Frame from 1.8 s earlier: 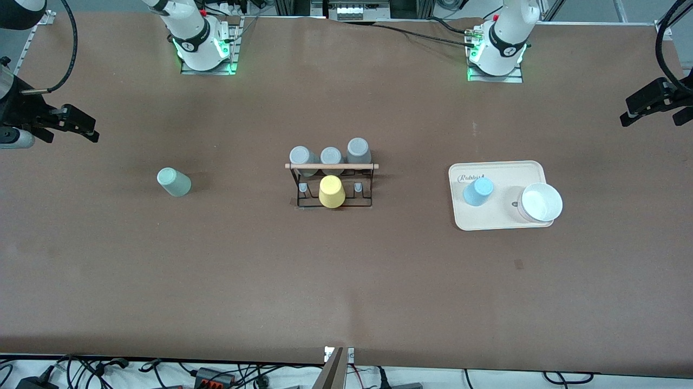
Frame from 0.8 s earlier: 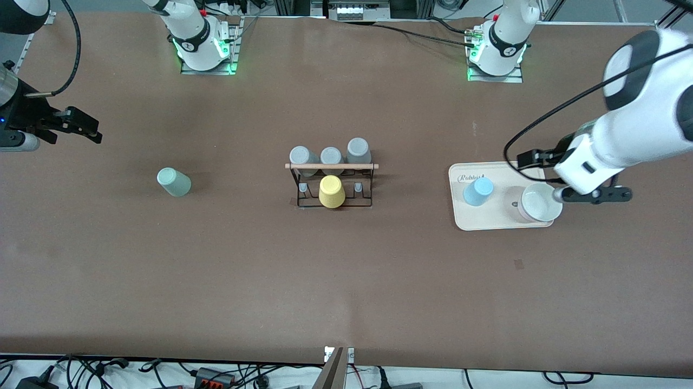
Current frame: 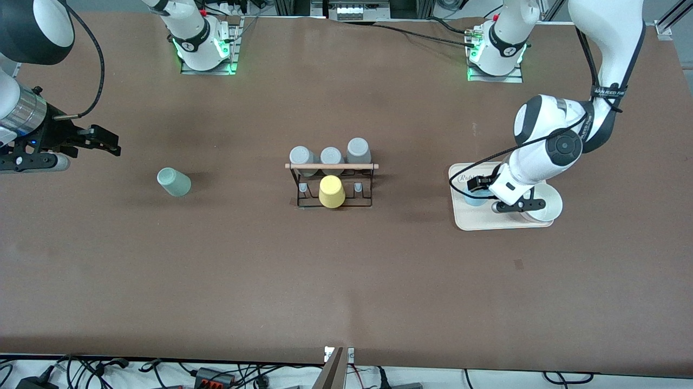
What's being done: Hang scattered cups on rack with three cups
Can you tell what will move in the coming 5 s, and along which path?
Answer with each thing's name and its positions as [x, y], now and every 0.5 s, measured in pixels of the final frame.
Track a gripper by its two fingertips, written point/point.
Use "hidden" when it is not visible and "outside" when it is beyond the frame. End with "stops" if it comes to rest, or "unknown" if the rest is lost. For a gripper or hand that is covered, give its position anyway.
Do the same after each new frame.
light blue cup: [478, 191] [478, 191] [478, 191] [479, 192] [484, 199] [470, 203] [415, 197] [366, 194] hidden hidden hidden
robot's left gripper: [473, 190]/[502, 187] [470, 188]/[498, 186] [468, 188]/[495, 185] [472, 188]/[490, 186] [480, 196]/[501, 193] [466, 196]/[488, 190] [408, 188]/[430, 180] [359, 186]/[379, 177] [346, 179]/[367, 171] [350, 184]/[370, 176] [349, 187]/[368, 179]

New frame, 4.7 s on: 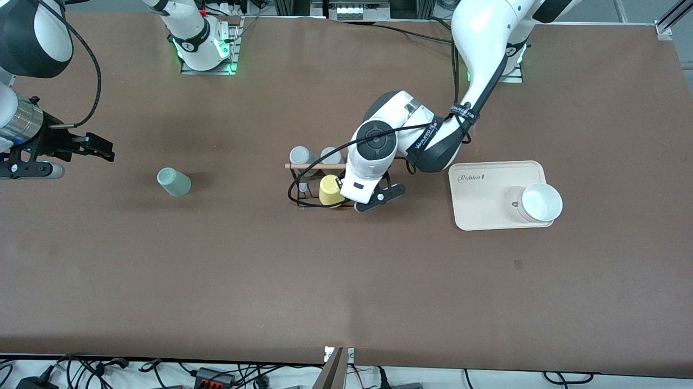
pale green cup: [173, 182] [173, 182] [173, 182] [173, 182] [173, 182] [173, 182] [173, 182] [173, 182] [166, 187] [195, 191] [252, 191]
robot's left gripper: [350, 185]/[369, 176] [348, 187]/[367, 179] [347, 190]/[368, 180] [367, 192]/[395, 178] [463, 192]/[499, 178] [551, 177]/[592, 171] [584, 145]/[630, 148] [583, 129]/[630, 131] [587, 126]/[633, 127] [592, 122]/[638, 123] [592, 123]/[638, 124]
robot's right gripper: [71, 158]/[111, 158] [75, 160]/[114, 160] [79, 161]/[117, 161] [82, 162]/[120, 162] [112, 176]/[146, 175] [138, 180]/[168, 179] [152, 184]/[180, 183] [155, 180]/[183, 179] [156, 181]/[176, 180] [169, 190]/[193, 188] [243, 183]/[267, 182]

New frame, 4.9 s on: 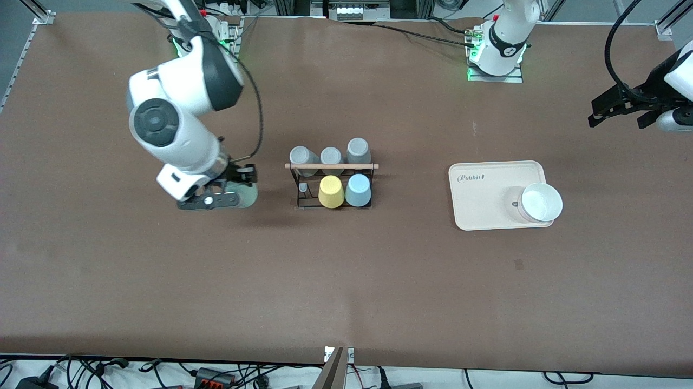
pale green cup: [241, 191] [277, 191] [301, 191] stops
robot's left gripper: [592, 123]/[637, 124] [591, 121]/[637, 123] [590, 120]/[635, 121] [590, 121]/[636, 122] [590, 121]/[635, 122] [590, 121]/[635, 122] [597, 121]/[644, 121] [608, 119]/[656, 119] [601, 122]/[649, 122] [596, 123]/[643, 124] [607, 123]/[654, 123]
robot's right gripper: [225, 185]/[249, 183] [275, 179]/[298, 181] [287, 182]/[310, 185] [293, 181]/[314, 185] [291, 184]/[312, 189] [273, 188]/[304, 196] [212, 202]/[248, 212] [122, 212]/[161, 219] [56, 203]/[97, 207] [21, 188]/[67, 189] [37, 175]/[80, 176]

